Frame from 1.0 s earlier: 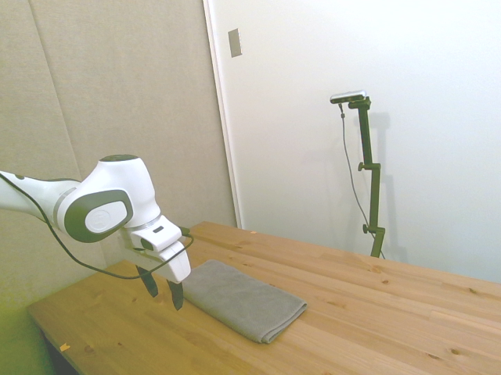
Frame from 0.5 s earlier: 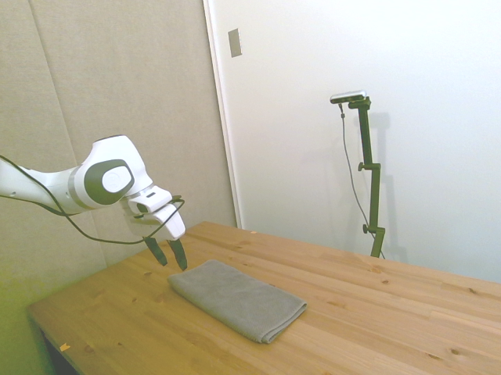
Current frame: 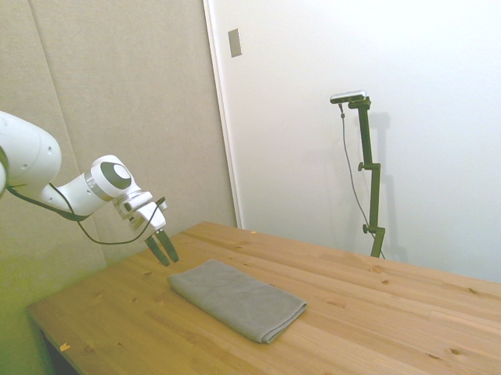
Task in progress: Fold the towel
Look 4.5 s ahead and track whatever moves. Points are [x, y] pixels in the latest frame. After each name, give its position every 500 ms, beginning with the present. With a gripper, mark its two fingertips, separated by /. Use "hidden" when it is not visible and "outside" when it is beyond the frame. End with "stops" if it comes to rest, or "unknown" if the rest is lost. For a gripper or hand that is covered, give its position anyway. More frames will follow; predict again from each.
gray towel: [239, 299] [241, 300] [242, 300] [243, 301] [244, 302] [245, 299] [246, 293] [256, 295] [271, 305] [275, 313]
robot gripper: [167, 266]/[176, 262] [173, 272]/[184, 271] [180, 279]/[192, 280] [184, 283]/[197, 285] [184, 285]/[193, 288] [191, 278]/[196, 280] [205, 258]/[210, 261] [232, 258]/[236, 261] [262, 278]/[267, 282] [271, 282]/[278, 289]

